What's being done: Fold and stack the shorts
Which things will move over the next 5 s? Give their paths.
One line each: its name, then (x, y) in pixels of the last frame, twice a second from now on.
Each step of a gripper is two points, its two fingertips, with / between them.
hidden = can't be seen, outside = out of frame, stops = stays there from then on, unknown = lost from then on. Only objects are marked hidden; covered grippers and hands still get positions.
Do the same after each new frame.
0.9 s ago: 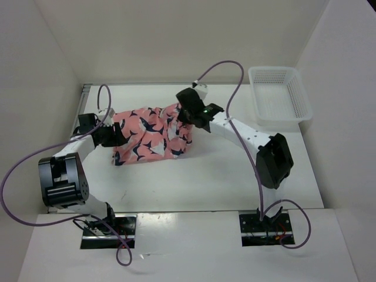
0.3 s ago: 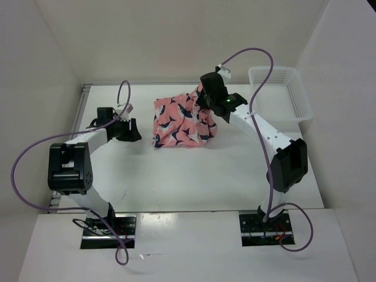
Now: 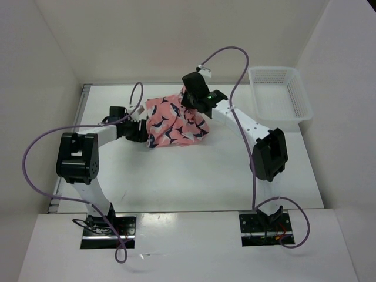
pink shark-print shorts: (176, 120) (166, 120) (163, 121) (158, 121) stops
robot's left gripper: (141, 138)/(150, 139) (143, 133)/(151, 135) (142, 133)/(150, 135) (133, 131)/(142, 133) (112, 124)/(123, 125) (116, 124)/(126, 125) (113, 120)/(124, 121) (116, 121)/(127, 122) (116, 123)/(127, 124) stops
robot's right gripper: (185, 100)/(185, 101) (164, 97)/(164, 97) (153, 106)/(153, 106) (149, 102)/(149, 102) (134, 108)/(152, 110) (142, 102)/(161, 104) (160, 77)/(184, 79) (242, 102)/(265, 109) (238, 118)/(258, 127) (241, 122)/(260, 132) (243, 123)/(262, 133)

